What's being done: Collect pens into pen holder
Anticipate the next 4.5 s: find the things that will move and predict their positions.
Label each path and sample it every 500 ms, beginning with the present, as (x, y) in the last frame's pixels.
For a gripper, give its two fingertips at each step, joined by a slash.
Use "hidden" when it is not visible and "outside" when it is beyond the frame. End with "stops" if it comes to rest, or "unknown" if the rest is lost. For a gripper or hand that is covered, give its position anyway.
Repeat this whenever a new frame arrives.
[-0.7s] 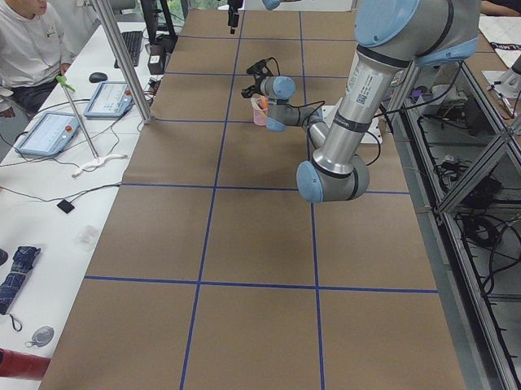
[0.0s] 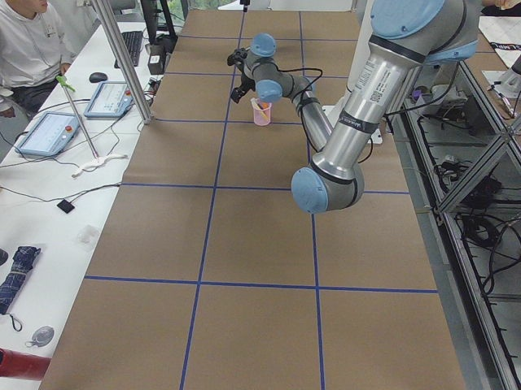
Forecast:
robot's left gripper: (236, 105)/(252, 94) (222, 149)/(240, 136) (228, 203)/(242, 183) (244, 249)/(254, 224) (259, 264)/(266, 238) (267, 266)/(274, 239) (274, 273)/(280, 245) (275, 278)/(281, 250) stops
robot's right gripper: (246, 11)/(243, 4) (262, 4)/outside (272, 2)/outside outside (267, 2)/outside (267, 7)/outside stops

